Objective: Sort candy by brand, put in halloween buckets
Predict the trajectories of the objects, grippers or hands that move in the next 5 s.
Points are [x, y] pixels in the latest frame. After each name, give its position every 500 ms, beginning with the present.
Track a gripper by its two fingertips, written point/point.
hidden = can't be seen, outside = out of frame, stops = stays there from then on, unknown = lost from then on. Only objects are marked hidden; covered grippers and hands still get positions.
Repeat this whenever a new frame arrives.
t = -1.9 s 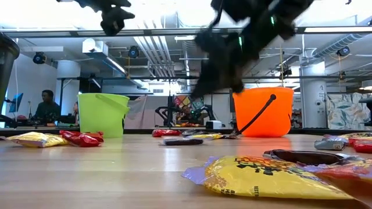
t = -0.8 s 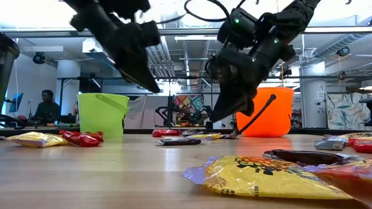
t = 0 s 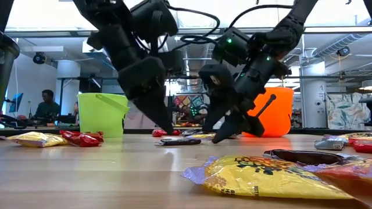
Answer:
dark brown chocolate bar: [181, 142] [181, 142] [181, 141] [183, 140] [187, 138] [186, 140] [189, 137] [192, 131] [192, 131] [188, 117] [179, 84]
robot's left gripper: [171, 132]/[171, 132] [169, 142]/[169, 142] [171, 145]/[171, 145] [173, 143]/[173, 143] [174, 100]/[174, 100] [180, 131]/[184, 126] [176, 145]/[178, 143] [176, 151]/[176, 150] [176, 151]/[177, 150] [178, 149]/[179, 148] [170, 84]/[170, 82]
robot's right gripper: [206, 133]/[215, 143] [195, 135]/[205, 148] [194, 134]/[201, 144] [202, 152]/[203, 152] [204, 129]/[204, 129] [204, 128]/[204, 128] [210, 130]/[210, 131] [209, 128]/[215, 140] [205, 103]/[212, 122] [195, 120]/[198, 128] [191, 88]/[191, 89]

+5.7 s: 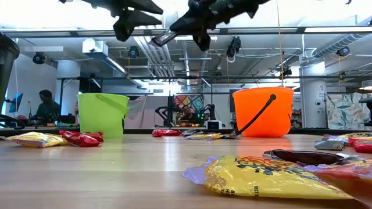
dark brown chocolate bar: [165, 37] [148, 46] [132, 55] [114, 70] [103, 89] [101, 95] hidden hidden hidden hidden hidden
robot's left gripper: [161, 24]/[162, 16] [164, 37]/[167, 28] [157, 39]/[157, 39] [101, 75]/[101, 75] [101, 90]/[101, 90] [100, 96]/[101, 96] [100, 96]/[103, 95] [117, 70]/[122, 65] [127, 29]/[134, 23] [107, 18]/[112, 14] [91, 8]/[97, 5]
robot's right gripper: [172, 28]/[172, 28] [169, 17]/[169, 18] [174, 24]/[176, 35] [183, 54]/[187, 63] [181, 69]/[187, 78] [182, 70]/[188, 78] [185, 71]/[190, 79] [187, 70]/[191, 79] [174, 95]/[181, 101] [159, 118]/[168, 123] [154, 129]/[164, 131]

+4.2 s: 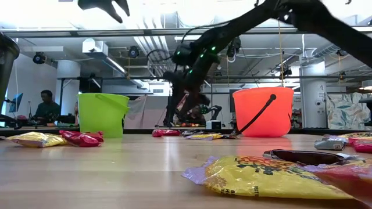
red candy packet: [160, 133] [159, 132] [160, 133] [162, 114] [166, 70] [167, 29] [164, 3] [159, 2] hidden hidden hidden
robot's left gripper: [121, 21]/[127, 16] [99, 14]/[105, 10] [90, 7]/[95, 3] [94, 9]/[99, 5] [127, 3]/outside [160, 5]/outside [162, 0]/outside outside outside outside outside
robot's right gripper: [171, 110]/[179, 115] [156, 126]/[165, 129] [155, 130]/[164, 132] [163, 130]/[165, 130] [174, 40]/[174, 41] [174, 8]/[174, 9] [173, 8]/[173, 10] [176, 10]/[176, 19] [181, 32]/[182, 41] [187, 66]/[190, 74] [193, 80]/[198, 86]

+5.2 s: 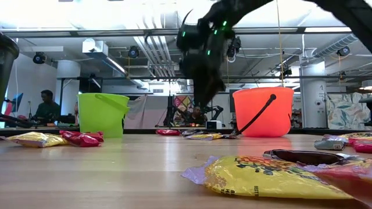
yellow candy packet: [204, 136] [203, 135] [207, 127] [233, 94] [252, 79] hidden hidden hidden hidden hidden hidden
silver and brown chocolate bar: [330, 144] [330, 144] [330, 144] [330, 144] [330, 144] [330, 144] [330, 144] [330, 144] [330, 144] [334, 145] [308, 144]
robot's left gripper: outside outside outside outside [130, 21]/[130, 15] [140, 24]/[139, 19] [139, 24]/[138, 20] [148, 6]/[146, 1] [144, 11]/[141, 6] [151, 13]/[148, 8] [157, 19]/[155, 15]
robot's right gripper: [198, 105]/[203, 109] [205, 141]/[209, 141] [204, 133]/[205, 133] [222, 66]/[222, 66] [252, 81]/[252, 81] [254, 85]/[259, 85] [264, 27]/[272, 36] [318, 71]/[341, 68] [318, 129]/[344, 129] [315, 147]/[340, 150] [317, 150]/[321, 151]

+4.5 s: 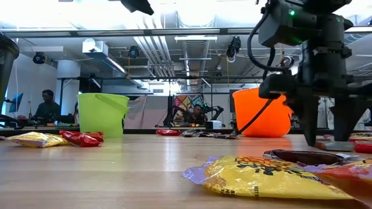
silver and brown chocolate bar: [334, 145] [308, 144] [281, 142] [265, 142] [265, 142] [265, 142] [265, 142] [263, 142] [255, 141] [235, 141] [235, 141]
robot's left gripper: [151, 13]/[148, 8] [157, 19]/[155, 15] [159, 19]/[156, 15] [172, 19]/[168, 10] [181, 22]/[180, 15] [176, 54]/[176, 54] [166, 46]/[166, 46] [160, 41]/[160, 41] [161, 44]/[161, 44] [185, 64]/[185, 64] [196, 99]/[196, 99]
robot's right gripper: [315, 147]/[340, 150] [317, 150]/[321, 151] [276, 129]/[277, 129] [264, 112]/[265, 112] [267, 113]/[268, 117] [267, 120]/[265, 125] [272, 128]/[271, 129] [279, 125]/[279, 125] [262, 143]/[262, 143] [268, 118]/[268, 118] [262, 125]/[262, 125]

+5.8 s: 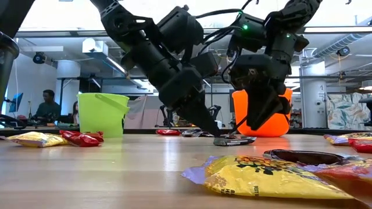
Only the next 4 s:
silver and brown chocolate bar: [235, 141] [235, 141] [235, 141] [236, 140] [237, 139] [235, 137] [231, 130] [217, 96] [196, 44]
robot's left gripper: [218, 132]/[218, 132] [222, 145]/[222, 145] [221, 147]/[221, 147] [220, 149]/[220, 149] [218, 150]/[218, 150] [218, 150]/[218, 150] [215, 143]/[215, 143] [200, 80]/[200, 80] [188, 39]/[189, 34]
robot's right gripper: [251, 124]/[255, 128] [244, 136]/[252, 144] [257, 131]/[264, 142] [259, 136]/[265, 143] [253, 129]/[260, 137] [239, 134]/[246, 145] [241, 136]/[242, 137] [218, 75]/[219, 76] [203, 37]/[203, 39]

